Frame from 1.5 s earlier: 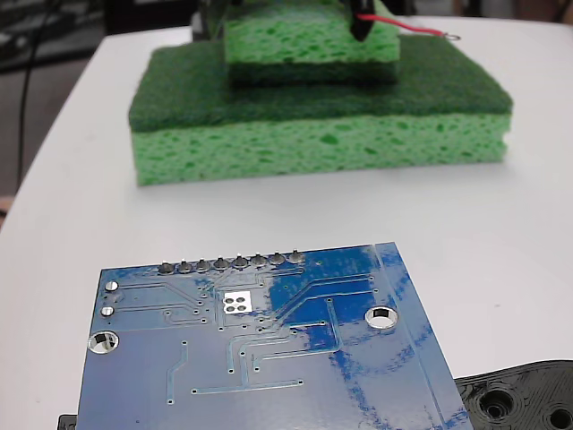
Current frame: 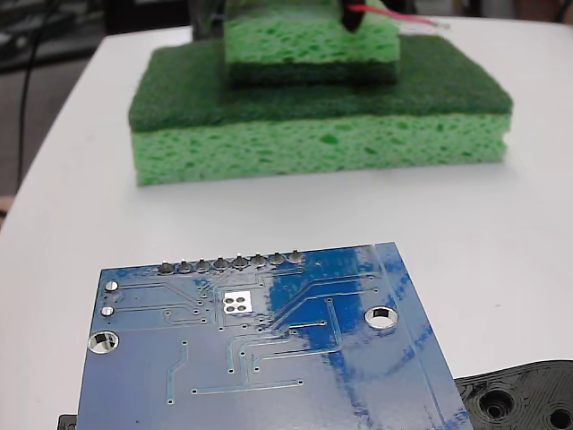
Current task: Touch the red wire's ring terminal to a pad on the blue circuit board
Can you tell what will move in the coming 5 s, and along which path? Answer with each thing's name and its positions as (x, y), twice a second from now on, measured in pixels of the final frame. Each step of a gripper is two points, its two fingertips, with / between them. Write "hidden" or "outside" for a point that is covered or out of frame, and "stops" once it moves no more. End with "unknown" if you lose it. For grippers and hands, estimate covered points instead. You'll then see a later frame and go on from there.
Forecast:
red wire with ring terminal: (397, 15) hidden hidden hidden (176, 56) (193, 140) (211, 223) (216, 247) (216, 257) hidden hidden
black robot gripper: (201, 31)/(352, 30) outside outside outside (0, 4)/(161, 39) (13, 71)/(177, 105) (25, 137)/(194, 171) (30, 156)/(198, 191) (34, 164)/(199, 201) outside outside

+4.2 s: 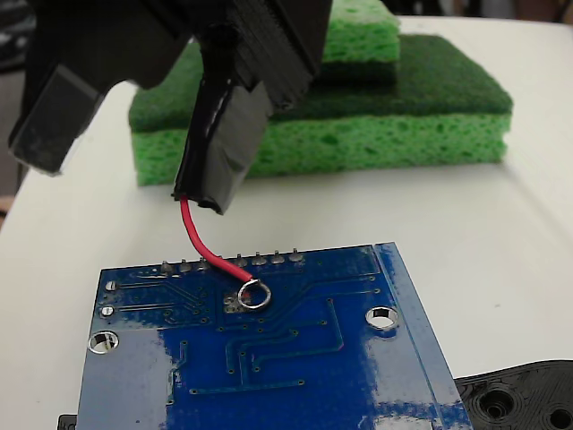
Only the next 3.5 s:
red wire with ring terminal: (217, 261) hidden hidden hidden hidden (465, 26) (460, 27) (453, 27)
black robot gripper: (35, 167)/(200, 204) outside outside outside (261, 9)/(406, 7) (263, 27)/(409, 26) (260, 39)/(407, 39) (251, 39)/(399, 40)

